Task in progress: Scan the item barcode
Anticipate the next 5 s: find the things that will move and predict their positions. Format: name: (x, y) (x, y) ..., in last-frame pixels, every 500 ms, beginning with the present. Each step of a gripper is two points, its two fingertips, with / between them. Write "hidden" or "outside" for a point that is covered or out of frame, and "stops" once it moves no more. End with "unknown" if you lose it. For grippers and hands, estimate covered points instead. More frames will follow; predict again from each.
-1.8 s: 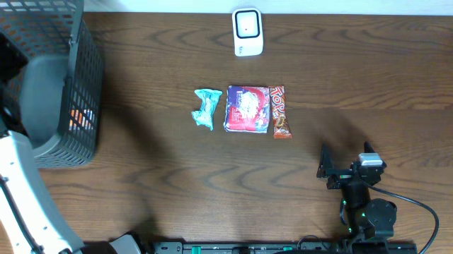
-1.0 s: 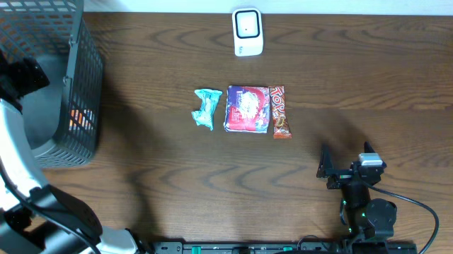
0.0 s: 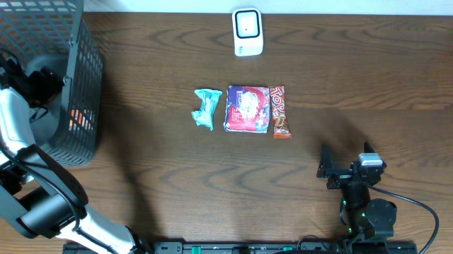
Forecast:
small orange and white packet: (81, 119) (81, 119) (81, 119) (81, 119) (81, 121) (81, 121) (81, 121) (62, 102) (27, 68) (88, 47) (182, 66)
robot's left gripper: (35, 105)/(61, 82) (52, 120)/(67, 91) (73, 127)/(81, 97) (68, 132)/(76, 106) (66, 134)/(73, 115) (67, 137)/(76, 110) (71, 129)/(74, 121) (65, 121)/(66, 118) outside (62, 17)/(66, 13) (184, 55)/(189, 54)

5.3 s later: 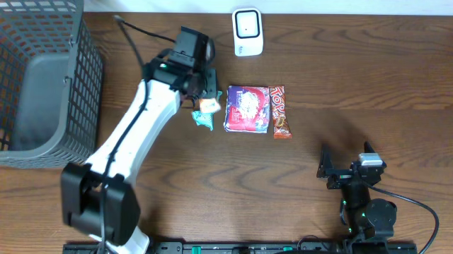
small orange and white packet: (210, 104) (184, 104) (183, 111) stops
robot's left gripper: (203, 87)/(208, 87) (175, 85)/(180, 85) (177, 95)/(181, 96) (176, 101)/(186, 104) (165, 88)/(194, 93) (139, 93)/(179, 90) (131, 114)/(172, 109) stops

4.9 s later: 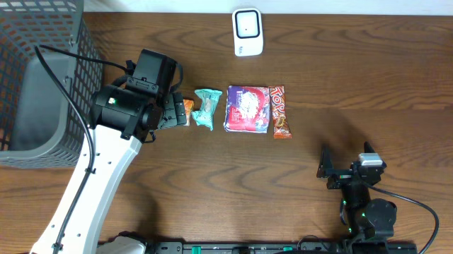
robot's right gripper: (325, 144)/(363, 143) (325, 144)/(363, 143) (322, 143)/(351, 145) (324, 141)/(335, 145) (332, 141)/(353, 130) (317, 108)/(351, 110) (281, 113)/(312, 112) (279, 107)/(310, 108) (277, 98)/(297, 102) (274, 107)/(292, 112) (274, 110)/(289, 113)

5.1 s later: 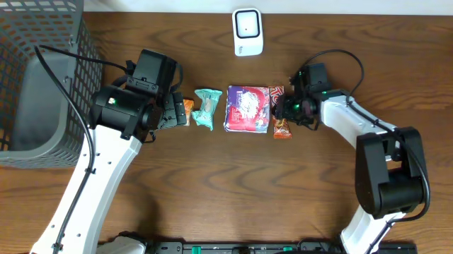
red-brown candy bar: (280, 111) (281, 111) (283, 111) (283, 111) (284, 111) (284, 110) (285, 105) (275, 77) (264, 48) (254, 20) (267, 26)
robot's right gripper: (273, 111)/(288, 115) (277, 119)/(293, 119) (280, 119)/(297, 119) (277, 112)/(295, 112) (278, 107)/(289, 107) (283, 106)/(284, 106) (287, 96)/(287, 96) (281, 58)/(281, 58) (275, 26)/(275, 26) (254, 7)/(254, 7) (248, 15)/(248, 15)

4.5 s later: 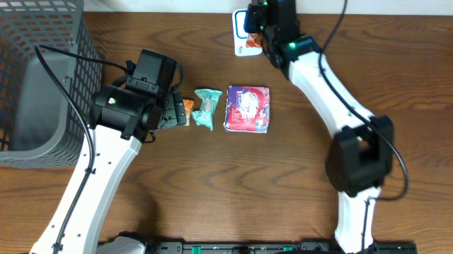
red-brown candy bar: (254, 20) (267, 26) (280, 31) (304, 42) (373, 75) (371, 89) stops
robot's right gripper: (254, 7)/(254, 7) (248, 15)/(248, 15) (251, 25)/(251, 25) (323, 35)/(323, 35) (375, 63)/(381, 64) (361, 68)/(379, 72) (315, 72)/(328, 74) (285, 82)/(305, 81) (292, 87)/(311, 85) (291, 101)/(313, 99) (290, 102)/(314, 99)

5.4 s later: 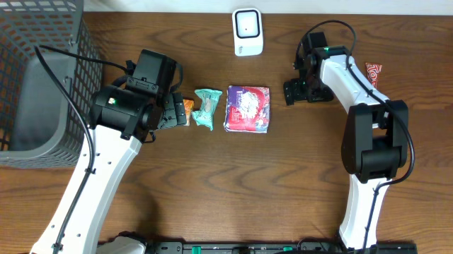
red-brown candy bar: (371, 89) (371, 89) (374, 89) (379, 88) (380, 88) (382, 87) (345, 74) (302, 38) (340, 53) (378, 67) (401, 75)
robot's right gripper: (289, 102)/(315, 99) (312, 95)/(339, 93) (346, 83)/(375, 87) (352, 80)/(384, 82) (368, 86)/(399, 89) (366, 90)/(385, 93) (342, 82)/(342, 82) (268, 29)/(268, 29) (253, 31)/(253, 31) (321, 33)/(321, 33) (409, 66)/(440, 73)

